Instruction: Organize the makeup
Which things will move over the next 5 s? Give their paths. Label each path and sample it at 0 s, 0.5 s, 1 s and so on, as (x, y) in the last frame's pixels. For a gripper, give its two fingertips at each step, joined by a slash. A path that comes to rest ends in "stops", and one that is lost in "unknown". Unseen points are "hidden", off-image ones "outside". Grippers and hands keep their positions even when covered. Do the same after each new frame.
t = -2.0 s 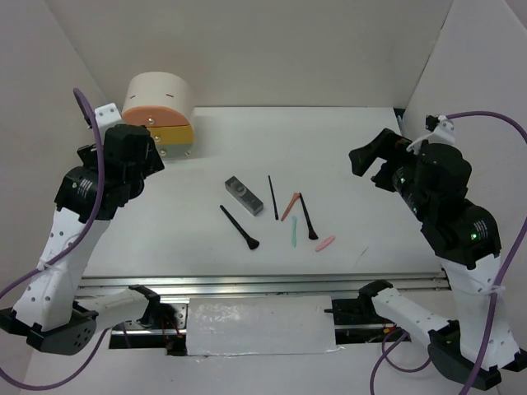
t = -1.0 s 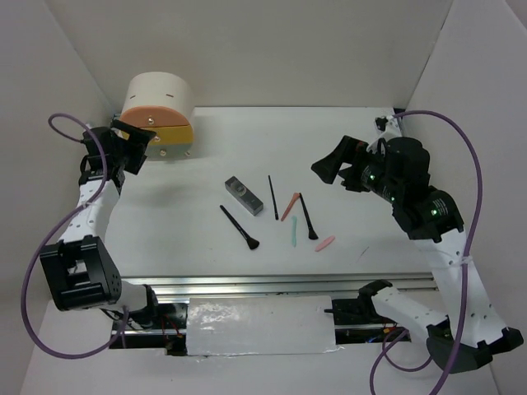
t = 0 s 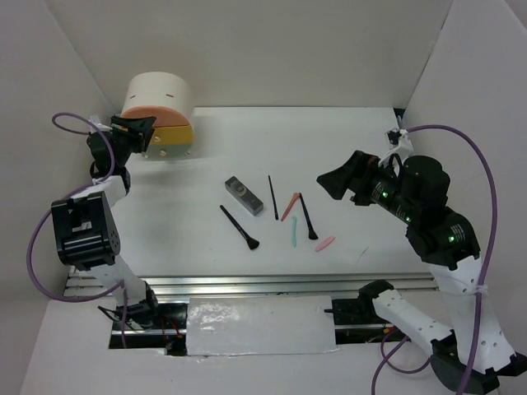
robot's left gripper: (152, 129)/(153, 117) (151, 124)/(152, 113) (152, 123)/(152, 115) (151, 119)/(152, 114) (149, 126)/(150, 121) (147, 137)/(148, 132) (142, 150)/(146, 129) (185, 158)/(207, 143) (266, 218)/(293, 221) (279, 233)/(299, 236) (286, 236)/(296, 237)
robot's right gripper: (318, 176)/(343, 180) (317, 176)/(341, 180) (315, 175)/(339, 179) (315, 174)/(339, 179) (314, 174)/(338, 179) (314, 179)/(337, 183) (313, 182)/(335, 186) (314, 180)/(339, 190) (346, 199)/(371, 218) (351, 211)/(376, 230) (347, 211)/(373, 227)

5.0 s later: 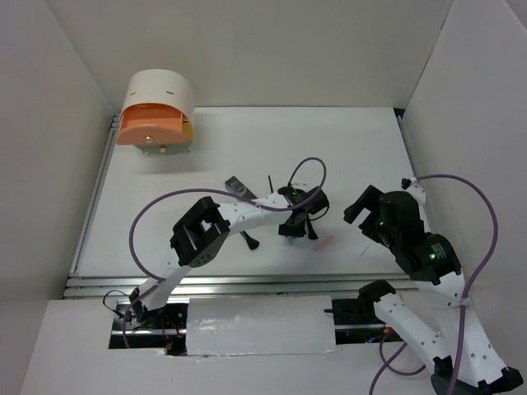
mint green eyebrow razor: (291, 232) (285, 236) (276, 247) (276, 247) (276, 248) (275, 247) (278, 224) (219, 128) (166, 92) (154, 94) (152, 116)
robot's left gripper: (286, 236)/(294, 237) (284, 242)/(284, 242) (278, 245)/(278, 245) (267, 245)/(280, 247) (273, 239)/(280, 239) (274, 238)/(277, 238) (280, 216)/(282, 216) (205, 116)/(208, 115) (154, 80)/(156, 78) (144, 92)/(145, 90) (135, 112)/(143, 101)
robot's right gripper: (347, 210)/(373, 226) (347, 207)/(373, 224) (342, 201)/(368, 216) (342, 201)/(367, 216) (341, 201)/(367, 216) (341, 201)/(367, 216) (341, 201)/(367, 215) (339, 198)/(365, 212) (332, 197)/(356, 211) (328, 195)/(353, 209) (325, 188)/(350, 202)

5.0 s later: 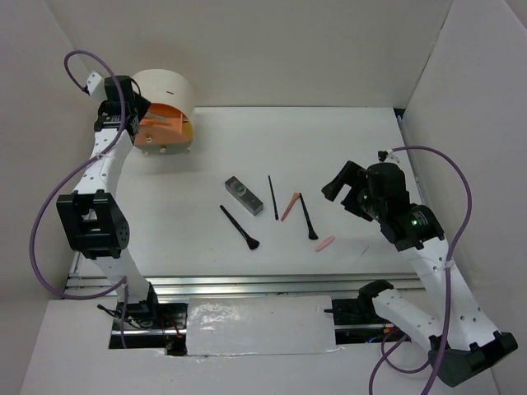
pink eyebrow razor: (325, 244) (325, 244) (325, 244) (325, 244) (325, 244) (326, 244) (329, 248) (325, 247) (318, 239) (314, 206) (311, 204)
robot's left gripper: (135, 112)/(143, 101) (129, 92)/(146, 70) (236, 150)/(265, 148) (265, 184)/(292, 190) (256, 189)/(283, 196) (249, 192)/(277, 198) (245, 195)/(272, 201) (241, 196)/(269, 202) (252, 200)/(278, 208) (288, 214)/(306, 221) (299, 215)/(312, 218)
robot's right gripper: (325, 188)/(350, 202) (325, 184)/(350, 198) (348, 180)/(372, 200) (345, 219)/(365, 237) (333, 230)/(348, 244) (327, 234)/(342, 247) (331, 241)/(339, 247) (332, 243)/(335, 245) (323, 232)/(326, 234) (320, 195)/(323, 198) (315, 195)/(318, 198)

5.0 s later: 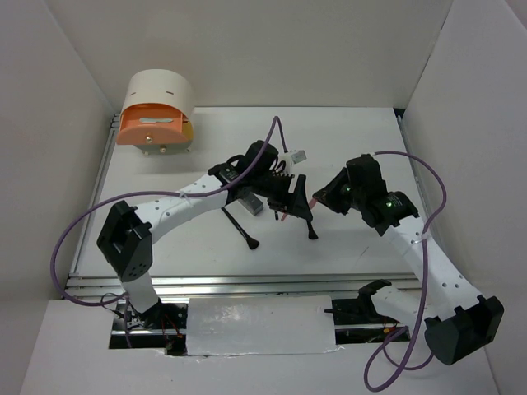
orange arched drawer: (152, 125) (152, 125) (152, 125) (152, 125) (152, 125) (152, 125) (152, 125) (152, 125) (152, 122) (154, 116) (156, 113)
pink eyebrow razor: (311, 204) (307, 200) (282, 170) (185, 100) (151, 99) (152, 113) (157, 122) (156, 123) (156, 123) hidden hidden
robot's left gripper: (299, 216)/(312, 219) (307, 215)/(308, 215) (287, 182)/(288, 182) (187, 109)/(188, 108) (144, 103)/(145, 101) (149, 115)/(153, 106) (147, 103)/(147, 103) (143, 145)/(143, 145) (145, 129)/(145, 129) (148, 119)/(148, 119) (149, 113)/(149, 113)
robot's right gripper: (315, 195)/(318, 198) (312, 196)/(314, 199) (316, 176)/(336, 195) (321, 184)/(340, 203) (320, 187)/(339, 205) (317, 188)/(337, 206) (314, 187)/(334, 205) (307, 186)/(327, 203) (306, 185)/(327, 201) (303, 179)/(325, 196) (305, 175)/(326, 191)

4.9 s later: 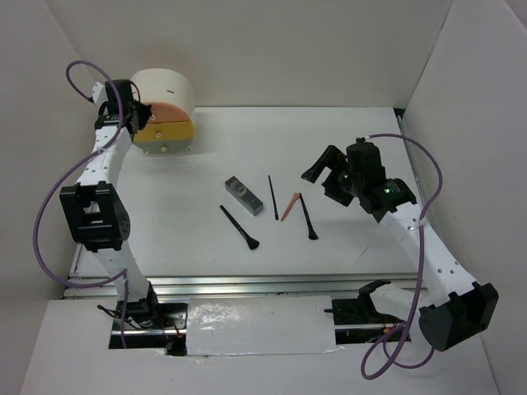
yellow drawer: (160, 132) (160, 132) (160, 132) (160, 131) (159, 132) (157, 137) (156, 140) stops
robot's left gripper: (149, 112)/(149, 112) (156, 154)/(160, 143) (157, 148)/(161, 133) (157, 136)/(160, 128) (156, 135)/(158, 130) (152, 144)/(154, 140) (150, 154)/(152, 149) (144, 168)/(154, 147) (210, 149)/(233, 132) (230, 193)/(252, 184) (231, 198)/(251, 188)
robot's right gripper: (304, 175)/(326, 191) (304, 176)/(326, 192) (303, 178)/(325, 192) (304, 178)/(327, 192) (304, 179)/(326, 192) (303, 179)/(326, 193) (302, 181)/(324, 194) (302, 184)/(325, 197) (306, 182)/(329, 197) (313, 186)/(335, 201) (310, 190)/(332, 204)

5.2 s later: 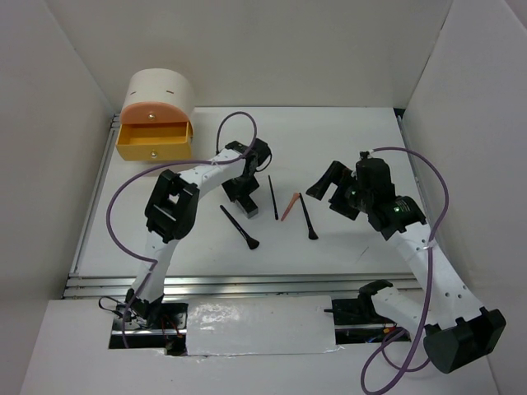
yellow drawer: (155, 142) (155, 142) (155, 142) (155, 142) (155, 142) (155, 142) (154, 140) (154, 135) (155, 131) (156, 127) (157, 123)
grey rectangular makeup box: (241, 197) (244, 163) (162, 125) (148, 127) (153, 133) (159, 140) (158, 137) (158, 131) (160, 124) hidden hidden
robot's left gripper: (233, 201)/(246, 194) (236, 164)/(246, 156) (151, 127)/(154, 114) (143, 126)/(142, 113) (146, 133)/(145, 108) (143, 131)/(143, 131) (154, 151)/(154, 151) (157, 146)/(157, 146) (158, 134)/(158, 134) (161, 129)/(161, 128) (166, 127)/(166, 126)

